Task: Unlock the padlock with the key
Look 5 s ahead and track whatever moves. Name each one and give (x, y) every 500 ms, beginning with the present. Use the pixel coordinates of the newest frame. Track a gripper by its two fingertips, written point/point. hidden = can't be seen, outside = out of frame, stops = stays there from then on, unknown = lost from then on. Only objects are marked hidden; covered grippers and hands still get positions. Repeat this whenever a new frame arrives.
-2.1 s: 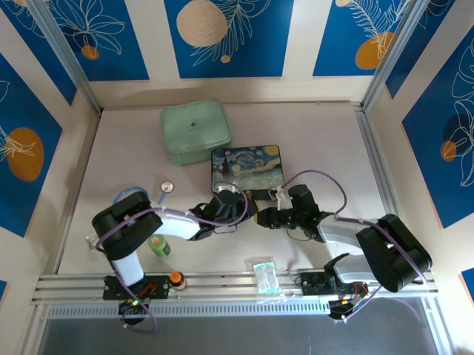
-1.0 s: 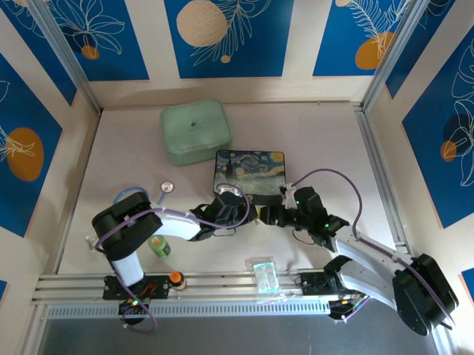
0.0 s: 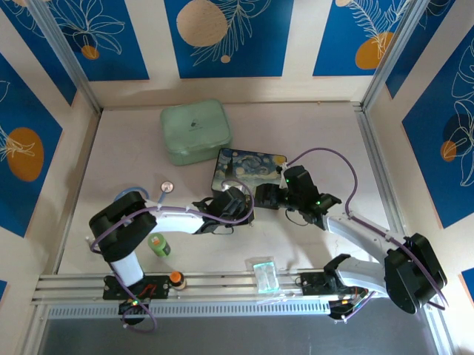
robot's left gripper: (249, 216)/(251, 215) (247, 216)/(250, 216) (244, 216)/(247, 216) (237, 213)/(240, 214) (235, 214)/(239, 215) (235, 214)/(239, 215) (233, 215)/(239, 217) (234, 216)/(238, 217) (233, 215)/(239, 217) (232, 215)/(236, 217) (227, 214)/(233, 217)

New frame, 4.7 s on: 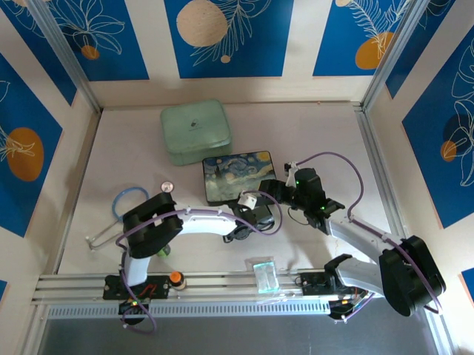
robot's left gripper: (229, 215)/(234, 217) (227, 214)/(233, 217) (222, 214)/(234, 219) (216, 215)/(235, 224) (210, 206)/(236, 216) (200, 182)/(217, 203) (214, 184)/(224, 207) (214, 185)/(224, 205) (215, 186)/(225, 204) stops
robot's right gripper: (261, 186)/(273, 188) (273, 203)/(284, 207) (273, 216)/(285, 220) (266, 219)/(283, 223) (260, 218)/(280, 222) (248, 218)/(266, 219) (245, 221)/(258, 221) (238, 220)/(251, 219) (230, 219)/(247, 218) (235, 219)/(248, 218) (239, 218)/(247, 217)

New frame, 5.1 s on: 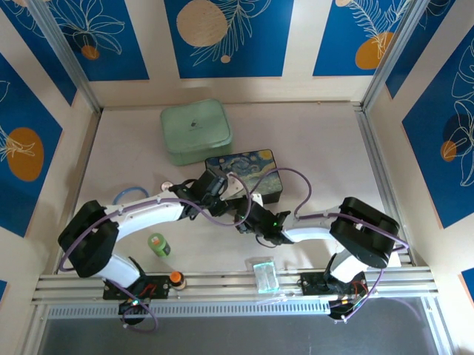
Starry Night tin box: (243, 179) (243, 178) (243, 177) (242, 174) (241, 171) (241, 170) (239, 170) (237, 170) (236, 170) (234, 171) (233, 171)
brass padlock with key: hidden hidden (241, 214) (243, 210) (246, 205) (256, 200) (264, 200) (270, 202) (275, 206) (285, 205) (292, 206)
robot's left gripper: (219, 188)/(228, 203) (219, 188)/(227, 201) (222, 190)/(227, 201) (223, 190)/(228, 199) (225, 190)/(230, 199) (226, 190)/(230, 200) (224, 188)/(231, 200) (211, 183)/(226, 204) (202, 183)/(224, 198) (192, 185)/(215, 198) (191, 185)/(214, 197)
robot's right gripper: (240, 218)/(245, 218) (242, 219)/(245, 219) (242, 216)/(243, 217) (243, 209)/(244, 210) (246, 204)/(247, 206) (256, 195)/(257, 196) (259, 200)/(259, 201) (265, 204)/(266, 206) (273, 209)/(274, 211) (283, 208)/(285, 210) (291, 210)/(294, 213)

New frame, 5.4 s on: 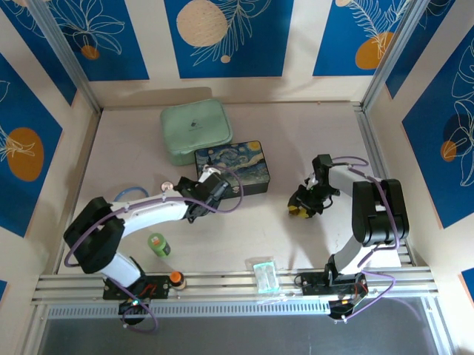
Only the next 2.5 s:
robot's left gripper: (186, 184)/(210, 195) (184, 183)/(209, 193) (171, 174)/(199, 182) (139, 177)/(167, 180) (135, 173)/(161, 173) (140, 170)/(165, 170)
robot's right gripper: (292, 210)/(299, 215) (295, 210)/(306, 214) (289, 190)/(309, 194) (299, 175)/(322, 175) (309, 171)/(330, 173) (305, 166)/(330, 168)

